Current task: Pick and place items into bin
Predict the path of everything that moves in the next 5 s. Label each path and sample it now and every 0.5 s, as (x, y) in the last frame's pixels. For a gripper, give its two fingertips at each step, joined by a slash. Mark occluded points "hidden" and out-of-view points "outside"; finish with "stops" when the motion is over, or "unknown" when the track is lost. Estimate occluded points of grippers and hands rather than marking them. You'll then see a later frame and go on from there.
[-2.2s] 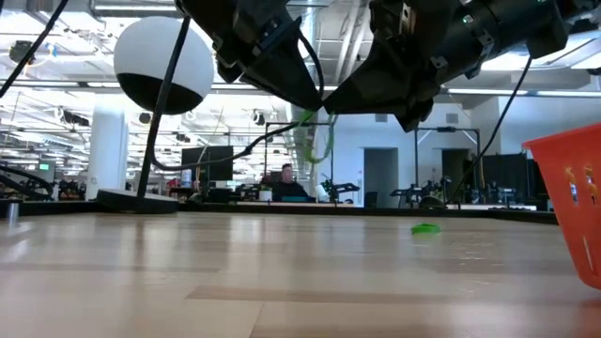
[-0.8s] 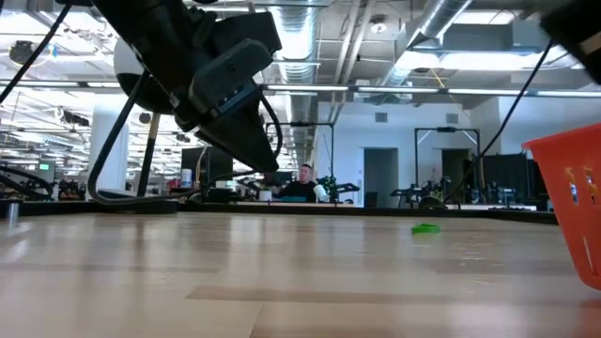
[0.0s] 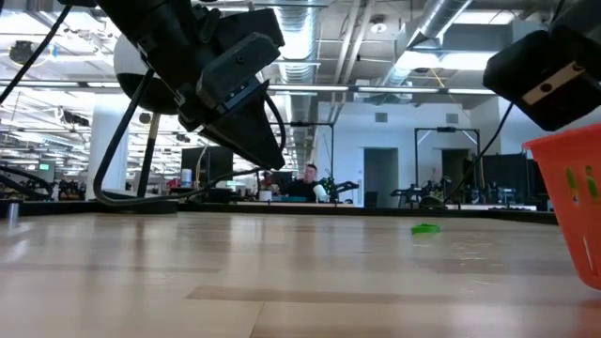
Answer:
long green rubber band: (584, 184) (566, 187) stops
small green rubber band: (425, 228) (425, 228) (425, 228) (424, 228) (423, 228) (423, 229) (422, 228) (424, 229) (424, 229) (423, 229) (412, 230)
red plastic basket: (575, 197) (562, 201) stops
robot's right gripper: outside (513, 125)/(488, 133) (437, 190)/(429, 189) (435, 233)/(428, 230) (429, 225)/(422, 222) (423, 230)/(415, 229) (425, 229)/(421, 229) (440, 80)/(440, 80) (434, 216)/(428, 213) (423, 222)/(417, 218) (424, 235)/(417, 232)

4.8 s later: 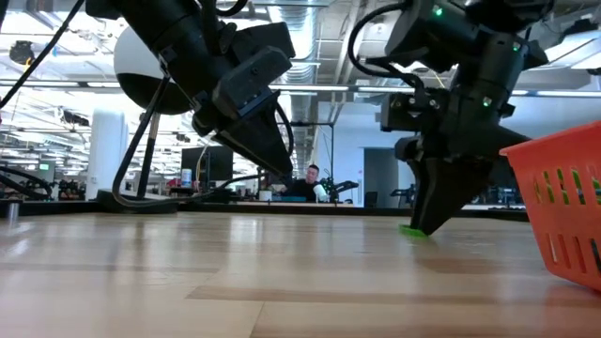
small green rubber band: (414, 230) (409, 230) (406, 231) (412, 231) (419, 223) (430, 185) (442, 147) hidden hidden hidden hidden
robot's left gripper: (281, 169)/(288, 169) (282, 169)/(289, 169) (282, 169)/(289, 169) (282, 169)/(289, 169) (282, 169)/(289, 169) (282, 169)/(289, 169) (282, 169)/(289, 169) (281, 169)/(288, 169) (281, 170)/(288, 169) (281, 170)/(288, 169) (272, 183)/(277, 181)
robot's right gripper: (422, 234)/(416, 230) (428, 235)/(420, 232) (423, 232)/(416, 228) (433, 232)/(423, 229) (429, 229)/(418, 225) (426, 247)/(416, 243) (421, 217)/(421, 217) outside outside outside outside

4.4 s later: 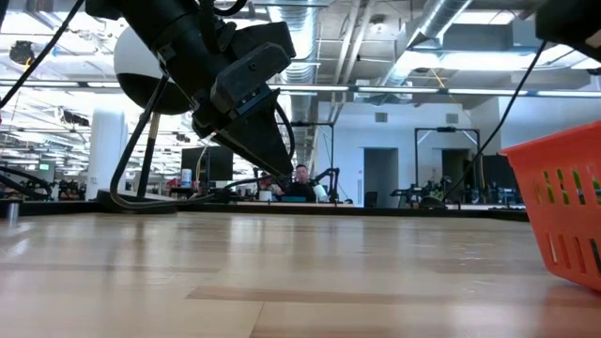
robot's left gripper: (281, 170)/(288, 170) (276, 178)/(283, 176) (245, 110)/(250, 102) (147, 5)/outside outside outside outside outside (147, 19)/(136, 2) (136, 18)/(124, 2) (134, 38)/(122, 24)
robot's right gripper: outside outside (577, 63)/(556, 75) outside outside outside outside outside/(534, 3) (548, 32)/(531, 42) stops

